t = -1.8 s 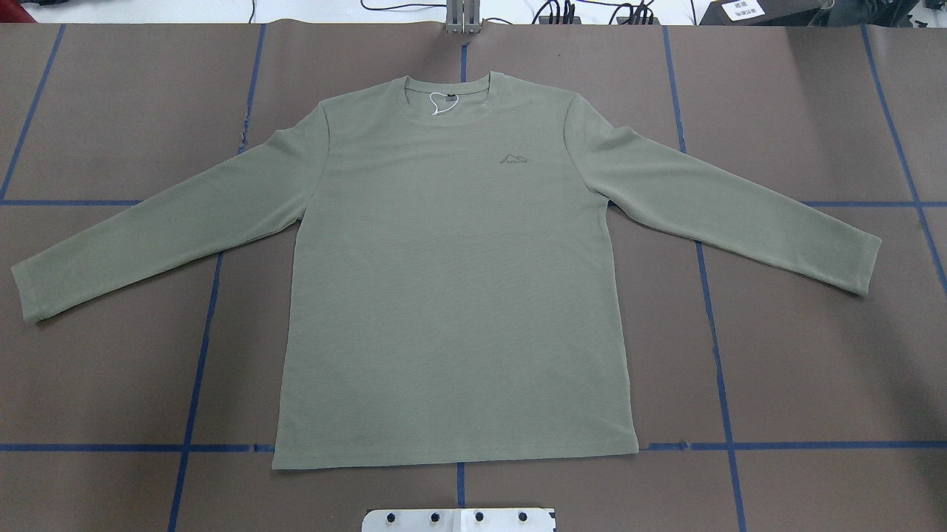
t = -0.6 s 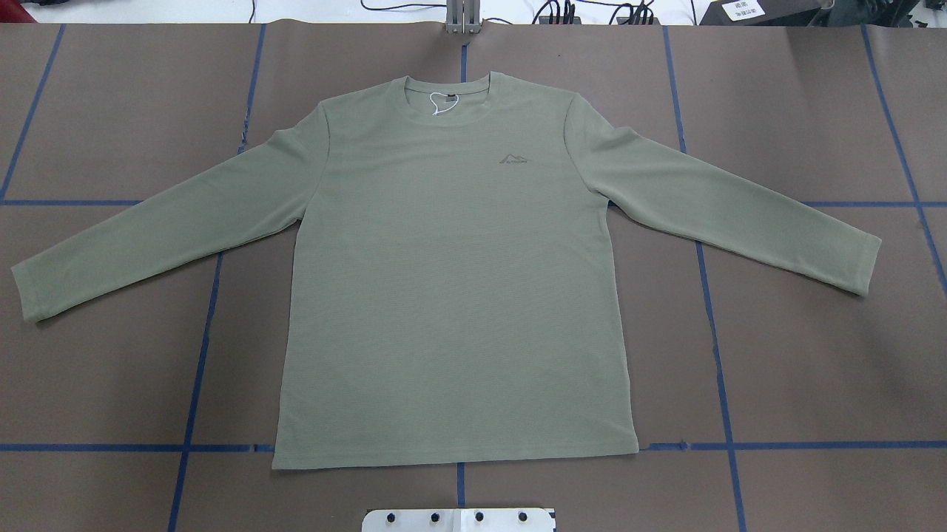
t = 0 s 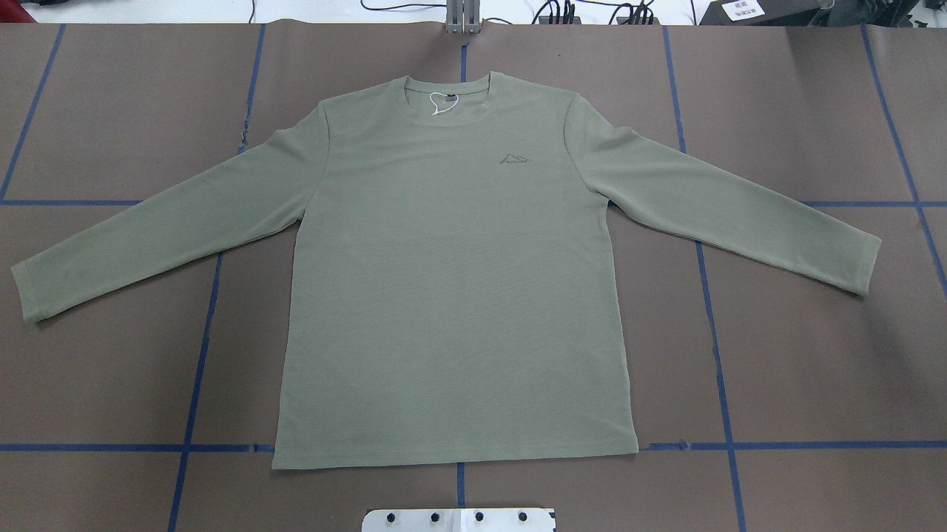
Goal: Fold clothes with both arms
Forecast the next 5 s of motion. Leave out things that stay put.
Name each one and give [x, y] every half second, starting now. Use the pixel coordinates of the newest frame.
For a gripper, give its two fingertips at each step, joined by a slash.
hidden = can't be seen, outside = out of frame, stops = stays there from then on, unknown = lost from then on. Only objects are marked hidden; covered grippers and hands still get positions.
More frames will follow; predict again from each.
robot's right gripper: outside outside [923, 220]/outside [888, 224]/[933, 227] [856, 215]/[893, 217] [853, 234]/[887, 235] [852, 239]/[884, 239] [855, 241]/[884, 241] [858, 243]/[885, 244] [862, 239]/[868, 239] [863, 220]/[865, 220]

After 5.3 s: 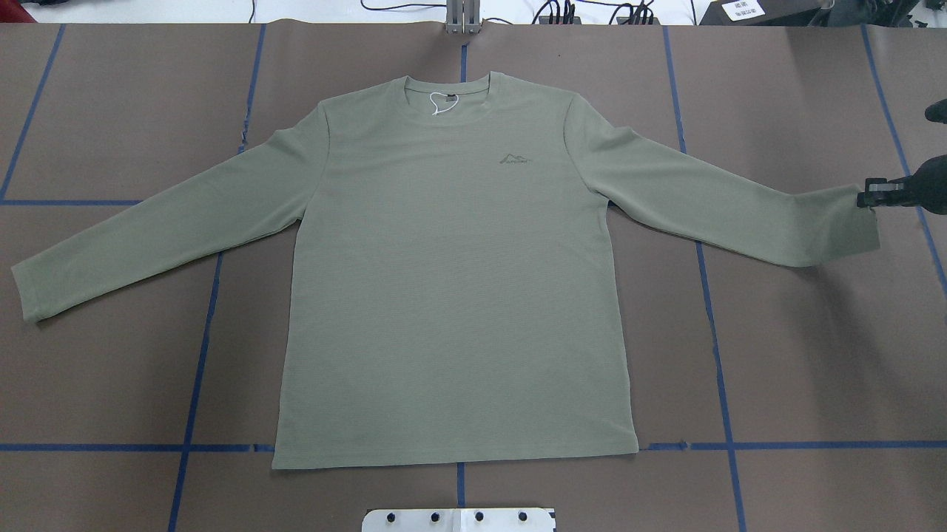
green long-sleeve shirt: [453, 265] [447, 261] [433, 262] [422, 266] stops
robot's left gripper: outside outside outside outside outside outside outside outside outside outside outside/[30, 300]
robot's right gripper: [857, 197]/[860, 197] [808, 111]/[812, 111] [675, 38]/[678, 39] [501, 24]/[504, 25] [401, 70]/[404, 71] [352, 72]/[358, 74] [310, 57]/[355, 73] [380, 2]/[441, 15] outside [791, 49]/[855, 36] [876, 83]/[938, 67]

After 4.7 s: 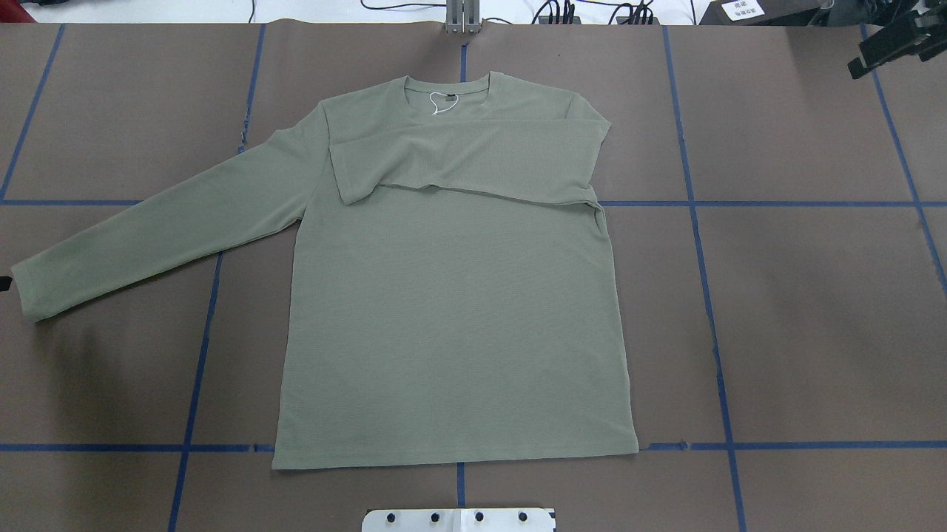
green long-sleeve shirt: [420, 270] [420, 270] [420, 270] [420, 270] [420, 270] [420, 270] [429, 270] [440, 271] [451, 273] stops
robot's left gripper: outside/[10, 282] [0, 281]/[42, 309] [13, 292]/[49, 318] [17, 298]/[48, 322] [31, 307]/[40, 314] [43, 301]/[44, 302] [79, 208]/[80, 209] [182, 71]/[183, 72] [360, 22]/[361, 22] [489, 106]/[491, 106] [548, 146]/[549, 147]
robot's right gripper: [850, 71]/[912, 55] [881, 87]/[943, 71] [883, 89]/[946, 73] [883, 89]/[945, 73] [883, 89]/[945, 73] [883, 89]/[945, 74] [914, 95]/outside outside outside stops

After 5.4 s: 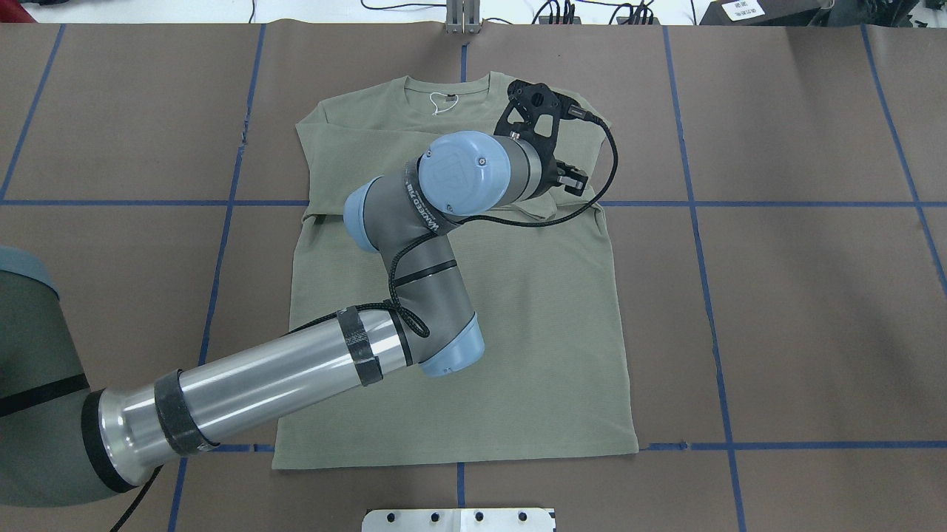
robot's left gripper: [550, 161]/[571, 170] [514, 149]/[565, 173] [367, 104]/[415, 134] [251, 82]/[296, 121] [176, 104]/[217, 144] [165, 111]/[206, 151] stops
robot's right gripper: outside [938, 103]/outside [771, 88]/[836, 79] [595, 108]/[653, 97] [506, 143]/[556, 133] [491, 173]/[519, 167] [487, 190]/[508, 186] stops

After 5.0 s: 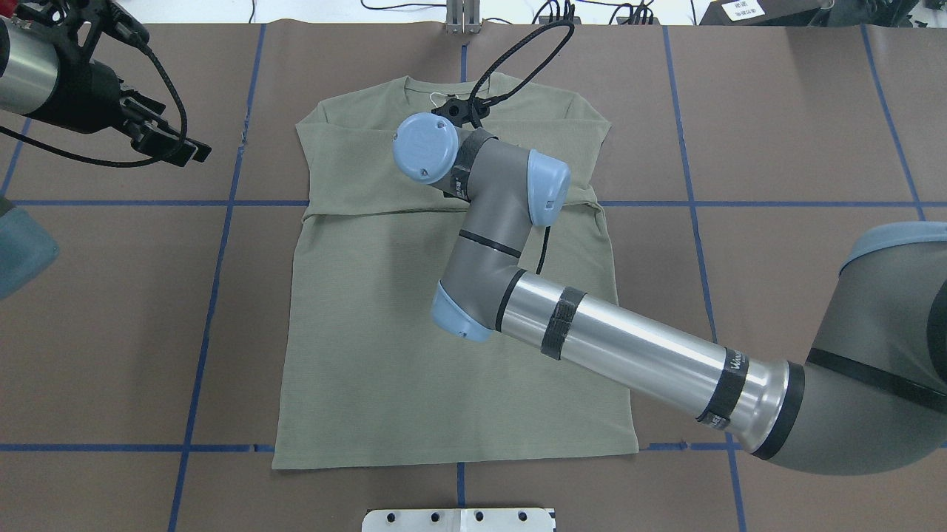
robot's left gripper: [164, 113]/[206, 153] [165, 113]/[206, 154] [166, 114]/[208, 154] [167, 115]/[209, 154] [167, 115]/[209, 154] [158, 128]/[210, 154] [188, 226]/[245, 232] [239, 360]/[293, 354] [250, 427]/[302, 419] [251, 431]/[301, 424] [266, 434]/[311, 428]
robot's right gripper: [490, 191]/[503, 188] [497, 186]/[498, 185] [525, 161]/[526, 161] [577, 147]/[577, 147] [577, 144]/[585, 141] [559, 149]/[608, 143] [600, 224]/[665, 233] [583, 318]/[646, 340] [567, 359]/[623, 382] [604, 369]/[656, 387] [606, 369]/[660, 388]

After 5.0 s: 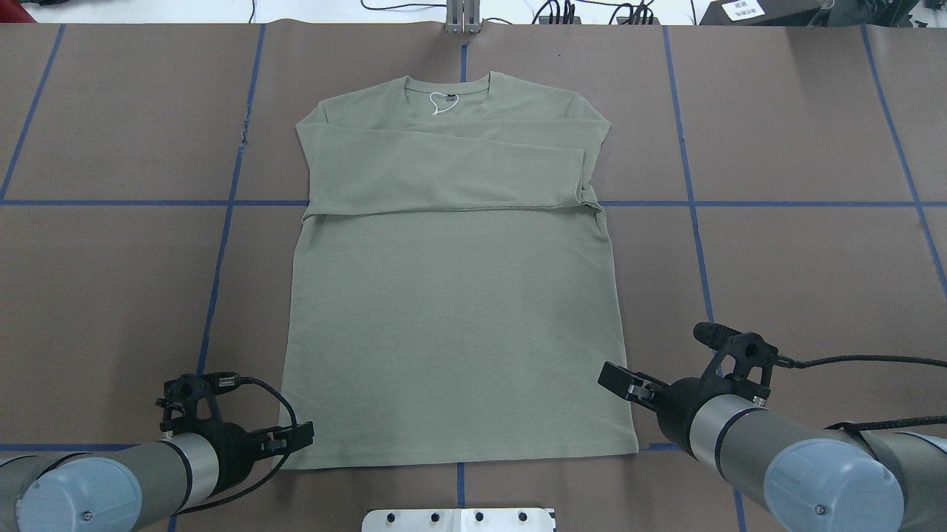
robot's left gripper: [266, 434]/[311, 428] [274, 437]/[318, 431] [276, 449]/[321, 444] [287, 452]/[315, 449] [295, 449]/[296, 449] [282, 449]/[284, 448] [283, 426]/[285, 426] [289, 424]/[290, 424] stops
robot's right gripper: [606, 369]/[660, 388] [604, 369]/[658, 389] [604, 369]/[659, 389] [604, 369]/[659, 388] [604, 369]/[659, 389] [622, 369]/[676, 389] [637, 375]/[681, 395] [613, 389]/[656, 412] [605, 405]/[647, 425] [608, 426]/[647, 442] [614, 429]/[649, 443]

